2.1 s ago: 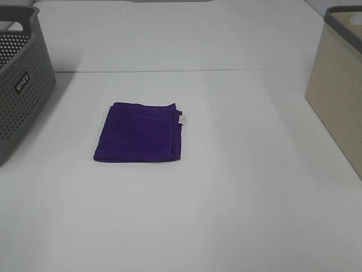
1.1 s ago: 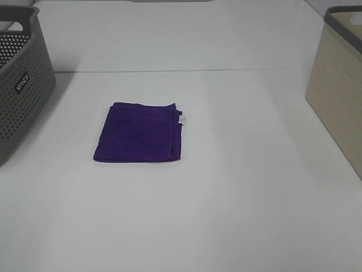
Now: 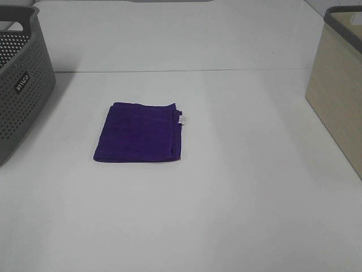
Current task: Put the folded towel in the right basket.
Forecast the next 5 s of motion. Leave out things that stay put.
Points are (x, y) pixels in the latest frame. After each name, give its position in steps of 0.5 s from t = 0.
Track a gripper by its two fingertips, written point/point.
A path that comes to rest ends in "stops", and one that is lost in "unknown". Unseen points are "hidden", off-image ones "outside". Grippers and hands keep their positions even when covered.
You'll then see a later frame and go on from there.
folded purple towel: (140, 133) (140, 133) (140, 133) (140, 133) (140, 133) (140, 133) (140, 133) (140, 133) (137, 133) (112, 136) (110, 135)
black robot gripper: outside outside outside outside outside (220, 43)/(262, 66) (197, 70)/(237, 90) (174, 97)/(212, 115) (149, 120)/(182, 134) (124, 138)/(140, 141) (128, 139)/(134, 138)

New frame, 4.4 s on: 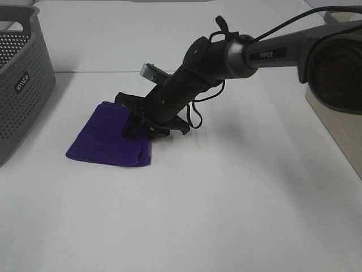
folded purple towel: (114, 135) (103, 138) (159, 116) (284, 34) hidden (359, 29) hidden hidden hidden hidden hidden
black robot gripper: (124, 136)/(143, 140) (124, 145)/(130, 145) (153, 98)/(158, 97) outside outside outside outside (311, 19)/(360, 29) outside outside outside

